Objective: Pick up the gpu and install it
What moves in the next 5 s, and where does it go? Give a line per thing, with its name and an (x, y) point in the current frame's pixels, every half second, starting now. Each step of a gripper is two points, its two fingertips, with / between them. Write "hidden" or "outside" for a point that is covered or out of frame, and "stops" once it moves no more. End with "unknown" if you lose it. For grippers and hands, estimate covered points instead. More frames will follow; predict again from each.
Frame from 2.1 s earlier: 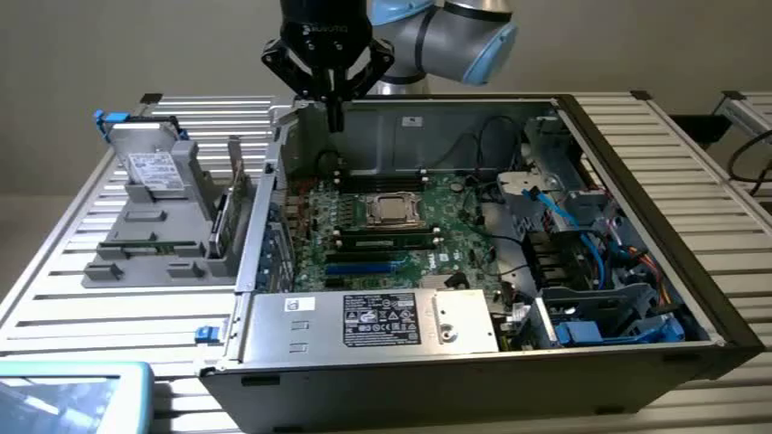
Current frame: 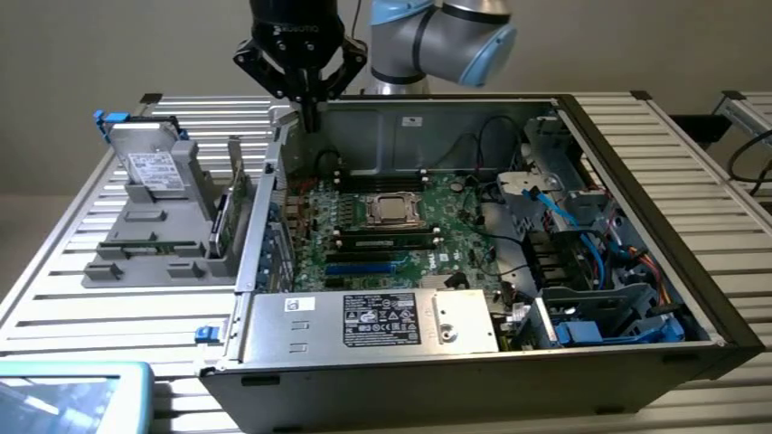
gripper: (314, 125)/(312, 125) (293, 126)/(292, 126) (273, 126)/(272, 126) (252, 127)/(250, 127) (231, 129)/(229, 129) (211, 131)/(210, 131) (204, 133)/(202, 133) (205, 137)/(203, 137) stops

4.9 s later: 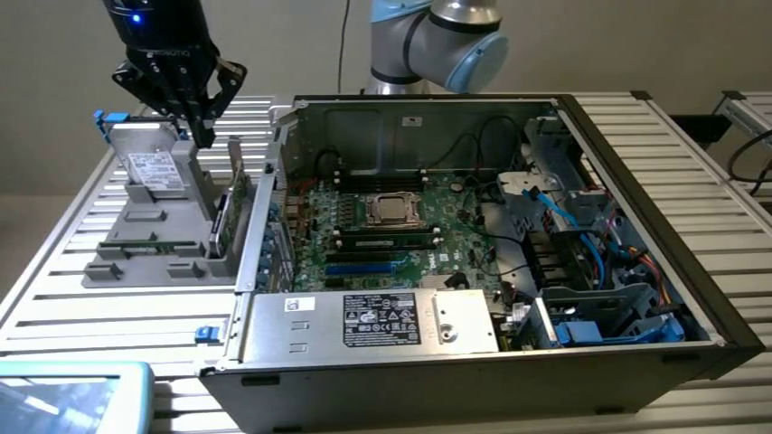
gripper: (206, 140)/(205, 140) (208, 140)/(203, 140) (216, 141)/(194, 140) (216, 147)/(192, 146) (218, 152)/(194, 151) (219, 157)/(196, 157) (215, 162)/(192, 161) (215, 168)/(189, 167) (218, 173)/(189, 172) (220, 177)/(191, 177) (224, 179)/(195, 180)

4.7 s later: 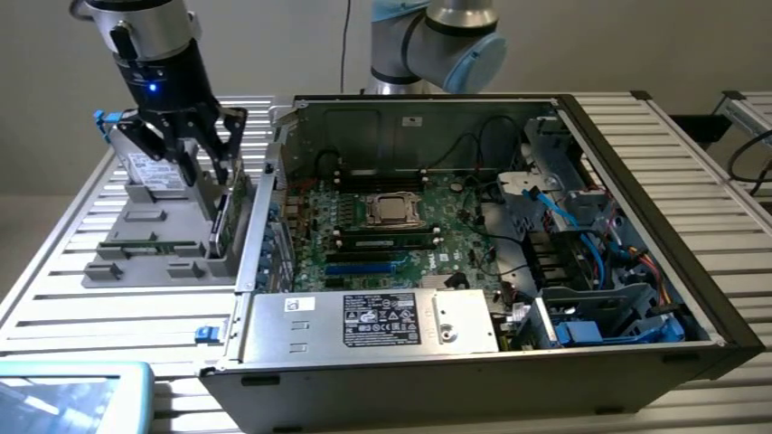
gripper: (222, 177)/(192, 178) (225, 180)/(197, 181) (228, 184)/(200, 185) (231, 189)/(203, 190) (232, 194)/(205, 195) (233, 198)/(206, 200) (233, 202)/(206, 204) (235, 205)/(208, 206) (236, 206)/(210, 207) stops

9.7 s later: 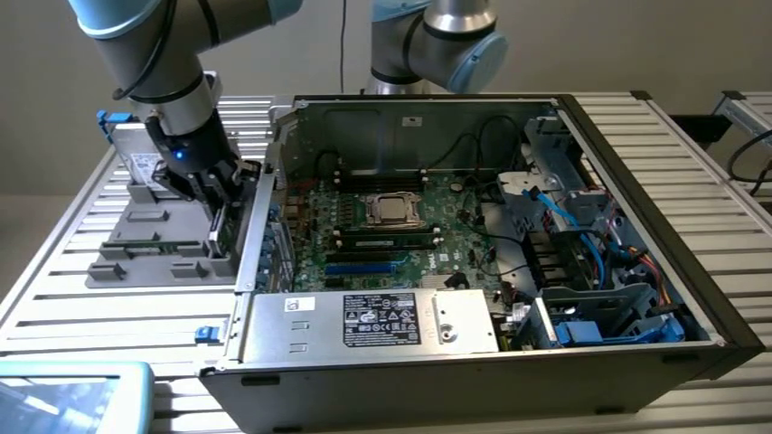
graphics card: (224, 213) (221, 206) (218, 199) (215, 192) (212, 184) (209, 173) (206, 161) (202, 149) (199, 137) (203, 125) (210, 118)
gripper: (233, 212)/(220, 212) (232, 209)/(219, 209) (229, 201)/(216, 200) (224, 189)/(210, 189) (219, 176)/(205, 176) (214, 163)/(199, 163) (209, 149)/(193, 148) (204, 134)/(188, 134) (204, 119)/(188, 119) (211, 109)/(194, 109) (220, 102)/(202, 101)

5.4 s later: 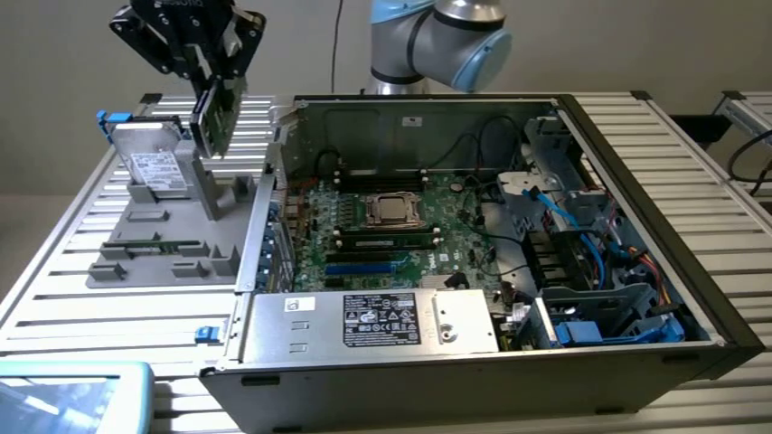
graphics card: (216, 116) (232, 116) (249, 116) (267, 117) (282, 118) (297, 119) (312, 119) (324, 120) (338, 121) (354, 121) (370, 121)
gripper: (226, 102)/(208, 101) (238, 102)/(221, 101) (259, 103)/(241, 102) (277, 104)/(260, 103) (291, 105)/(274, 104) (308, 105)/(290, 104) (321, 106)/(304, 105) (333, 106)/(316, 105) (346, 107)/(329, 106) (361, 108)/(344, 107) (376, 109)/(359, 107)

